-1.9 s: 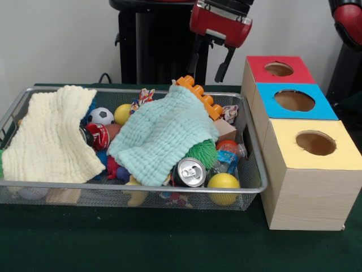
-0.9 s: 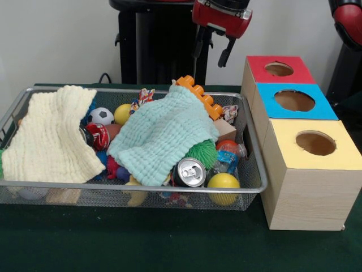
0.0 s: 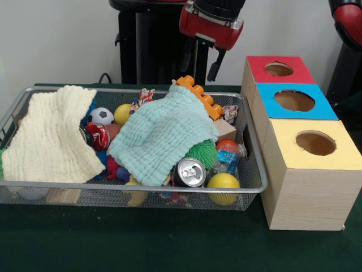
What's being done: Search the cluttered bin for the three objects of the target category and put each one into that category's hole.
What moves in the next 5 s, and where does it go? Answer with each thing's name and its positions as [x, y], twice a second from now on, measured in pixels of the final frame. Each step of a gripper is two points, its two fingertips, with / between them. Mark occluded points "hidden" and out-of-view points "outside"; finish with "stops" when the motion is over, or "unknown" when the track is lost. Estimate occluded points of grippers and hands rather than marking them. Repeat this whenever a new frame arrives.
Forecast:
gripper: [203, 80]/[182, 72] [200, 97]/[179, 89] [207, 110]/[186, 103] [221, 121]/[200, 114] [227, 127]/[206, 119] [227, 128]/[206, 120] [215, 131]/[194, 123] [210, 140]/[189, 131] [231, 149]/[208, 141] [255, 157]/[232, 149] [236, 155]/[213, 147]

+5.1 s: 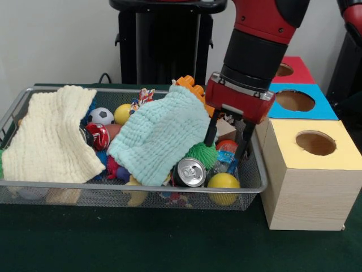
gripper: [231, 154]/[208, 145] [234, 151]/[211, 142] [241, 150]/[218, 142] [239, 150]/[216, 141] [236, 150]/[215, 141] [232, 153]/[212, 145] [224, 156]/[205, 147] [225, 157]/[206, 149] [235, 158]/[215, 150] [237, 156]/[218, 148] [236, 160]/[217, 153]

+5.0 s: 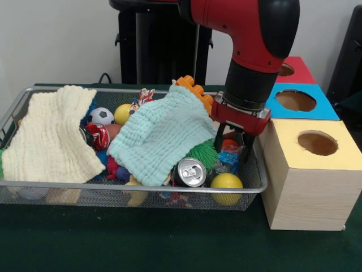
crushed clear plastic bottle: [225, 164] [225, 165] [226, 164] [227, 159] [233, 135] [240, 119] [243, 114] [248, 104] [252, 91] [255, 87] [255, 87]
green spiky ball: [201, 156] [201, 157] [202, 157] [203, 156] [205, 150] [214, 150] [216, 151] [222, 144] [229, 131] stops
gripper: [236, 160]/[217, 153] [235, 168]/[217, 161] [230, 166]/[219, 162] [234, 159]/[223, 154] [240, 131]/[229, 127] [247, 119]/[236, 115] [250, 115]/[238, 111] [257, 102]/[245, 99] [261, 87]/[248, 85] [264, 86]/[251, 83] [264, 85]/[250, 83]

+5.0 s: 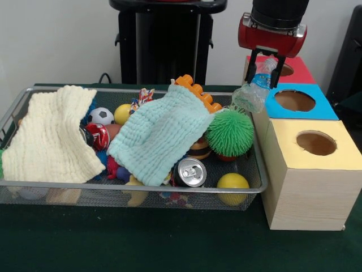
crushed clear plastic bottle: [255, 87] [262, 87] [269, 89] [273, 91] [274, 93] [275, 94] [275, 95] [275, 96] [280, 100] stops
green spiky ball: [230, 133] [237, 132] [239, 131] [241, 131] [241, 130] [241, 130] [239, 137] stops
gripper: [264, 85]/[251, 83] [270, 86]/[257, 83] [277, 87]/[264, 84] [280, 88]/[268, 85] [281, 89]/[269, 86] [282, 90]/[269, 86] [283, 92]/[270, 88] [284, 94]/[272, 90] [288, 98]/[276, 93] stops

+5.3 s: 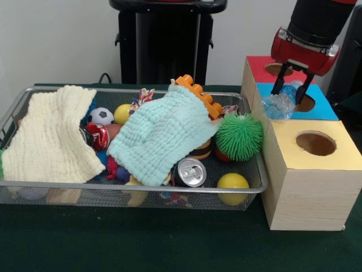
crushed clear plastic bottle: [281, 101] [284, 107] [284, 109] [285, 107] [286, 107] [286, 107] [285, 108] [285, 108] [284, 108] [291, 102] [304, 82]
green spiky ball: [239, 137] [240, 140] [240, 142] [240, 142] [223, 154] [213, 163] stops
gripper: [289, 101]/[276, 96] [293, 107]/[280, 103] [293, 107]/[280, 102] [293, 107]/[280, 102] [295, 114]/[274, 106] [294, 115]/[273, 107] [292, 115]/[272, 108] [287, 113]/[276, 109] [287, 113]/[276, 109] [292, 108]/[280, 104] [311, 81]/[300, 77]

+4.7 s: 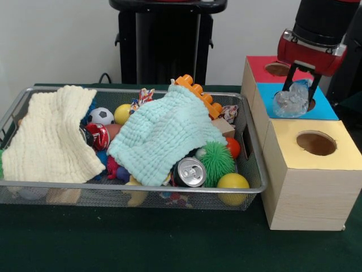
crushed clear plastic bottle: [293, 100] [309, 74] [306, 77] [302, 82] [307, 75] [328, 49] [349, 29] [346, 31] [326, 44] [286, 63] [277, 68]
gripper: [302, 95]/[290, 91] [313, 77]/[302, 74] [309, 81]/[298, 77] [301, 89]/[290, 86] [309, 80]/[298, 77] [338, 42]/[326, 40] [358, 24]/[345, 23] [350, 31]/[338, 29] [325, 47]/[314, 45] [288, 65]/[277, 62] [282, 68]/[272, 65]

